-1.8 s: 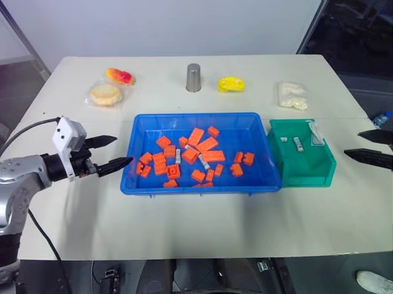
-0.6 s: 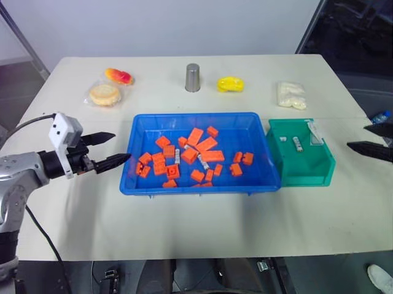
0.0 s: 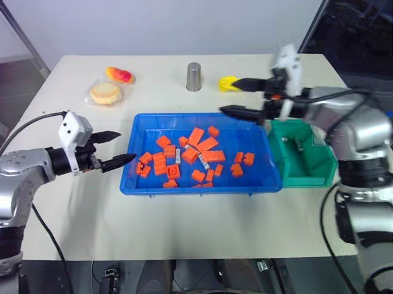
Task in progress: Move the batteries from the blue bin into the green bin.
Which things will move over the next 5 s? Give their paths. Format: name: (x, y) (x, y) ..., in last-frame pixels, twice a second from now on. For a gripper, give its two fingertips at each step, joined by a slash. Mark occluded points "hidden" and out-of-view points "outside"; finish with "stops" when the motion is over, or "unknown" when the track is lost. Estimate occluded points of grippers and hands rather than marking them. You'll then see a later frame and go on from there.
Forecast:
white battery: (178, 156) (177, 156) (177, 156) (177, 157) (177, 157) (176, 157) (176, 157) (176, 157) (176, 157) (176, 155) (175, 148)
left gripper: (121, 134)/(137, 155) (119, 134)/(137, 154) (118, 133)/(137, 153) (118, 131)/(138, 150) (118, 130)/(139, 148) (117, 129)/(138, 148) (115, 129)/(136, 148) (114, 127)/(134, 148) (116, 125)/(137, 145) (118, 122)/(139, 143) (120, 122)/(141, 141)
right gripper: (232, 84)/(219, 109) (197, 116)/(194, 143) (171, 138)/(176, 167) (165, 143)/(171, 170) (165, 143)/(169, 170) (166, 139)/(169, 165) (167, 139)/(170, 165) (174, 143)/(176, 168) (173, 144)/(174, 168) (174, 144)/(173, 166) (175, 138)/(172, 158)

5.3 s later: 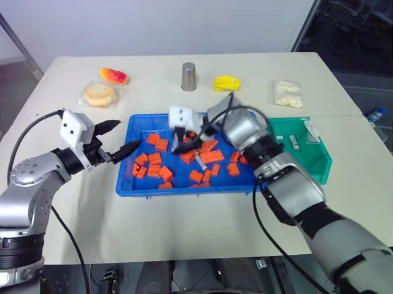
white battery: (175, 144) (235, 111) (296, 146) (295, 157) (297, 158) hidden hidden hidden hidden hidden hidden
white battery: (201, 162) (206, 163) (204, 162) (204, 162) (205, 162) (204, 162) (204, 162) (206, 162) (211, 164) (218, 164) (230, 162)
long orange brick: (212, 157) (217, 157) (215, 156) (215, 156) (216, 156) (217, 156) (220, 156) hidden hidden hidden hidden
left gripper: (121, 121)/(142, 141) (149, 115)/(164, 138) (169, 114)/(179, 138) (154, 107)/(166, 130) (143, 113)/(159, 135) (143, 115)/(159, 137) (142, 117)/(159, 139) (142, 116)/(160, 138) stops
right gripper: (176, 134)/(171, 153) (238, 99)/(228, 118) (310, 125)/(292, 144) (299, 98)/(279, 120) (226, 126)/(216, 149) (212, 141)/(203, 164) (207, 151)/(200, 173) (205, 153)/(199, 171) (202, 153)/(196, 165) (204, 146)/(197, 160) (210, 131)/(203, 155)

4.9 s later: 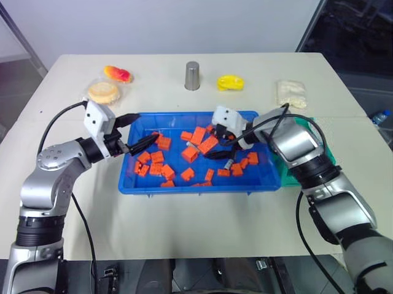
white battery: (193, 148) (193, 148) (192, 148) (192, 148) (193, 148) (191, 151) (186, 151) (238, 95) (260, 118) (282, 141) hidden
square orange brick: (190, 154) (189, 155) (186, 156) (187, 156) (185, 156) (182, 157) (176, 171) (179, 171) stops
left gripper: (141, 115)/(159, 135) (140, 115)/(159, 134) (140, 115)/(159, 134) (140, 114)/(160, 134) (142, 111)/(161, 131) (141, 112)/(161, 132) (141, 112)/(160, 132) (159, 105)/(174, 130) (169, 109)/(181, 135) (180, 114)/(189, 141) (176, 122)/(186, 147)
right gripper: (211, 132)/(204, 156) (200, 135)/(192, 156) (194, 140)/(186, 160) (208, 137)/(198, 157) (199, 142)/(191, 157) (195, 148)/(190, 159) (192, 150)/(189, 156) (245, 96)/(241, 102) (267, 97)/(256, 113) (289, 98)/(271, 124) (249, 133)/(237, 158)

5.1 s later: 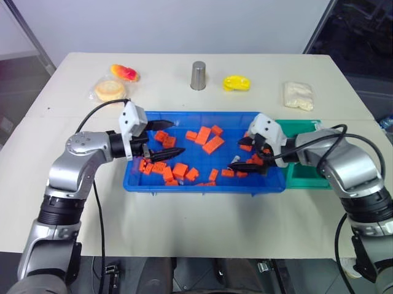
white battery: (233, 163) (234, 162) (236, 159) (237, 159) (235, 156) (228, 149) (231, 152) (230, 152) (230, 152) (232, 149) (235, 144)
left gripper: (174, 124)/(185, 149) (173, 123)/(185, 148) (173, 121)/(186, 146) (174, 120)/(187, 145) (175, 118)/(189, 143) (176, 117)/(190, 142) (175, 117)/(190, 142) (174, 116)/(189, 141) (173, 118)/(189, 142) (173, 117)/(189, 141) (173, 115)/(189, 139)
right gripper: (238, 142)/(227, 166) (235, 150)/(225, 171) (239, 145)/(229, 165) (242, 144)/(233, 166) (237, 145)/(231, 169) (237, 140)/(230, 162) (236, 131)/(238, 158) (228, 134)/(237, 161) (222, 136)/(234, 162) (226, 137)/(235, 155) (235, 140)/(238, 148)

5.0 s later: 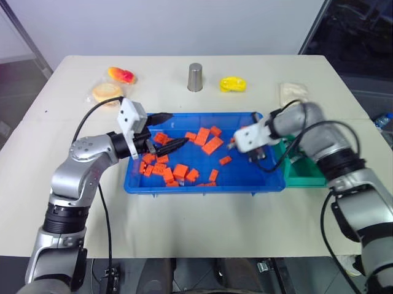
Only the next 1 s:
white battery: (235, 144) (308, 135) (291, 156)
left gripper: (173, 115)/(189, 139) (196, 110)/(204, 138) (194, 100)/(203, 126)
right gripper: (235, 140)/(238, 148) (311, 133)/(309, 140) (339, 95)/(316, 122)

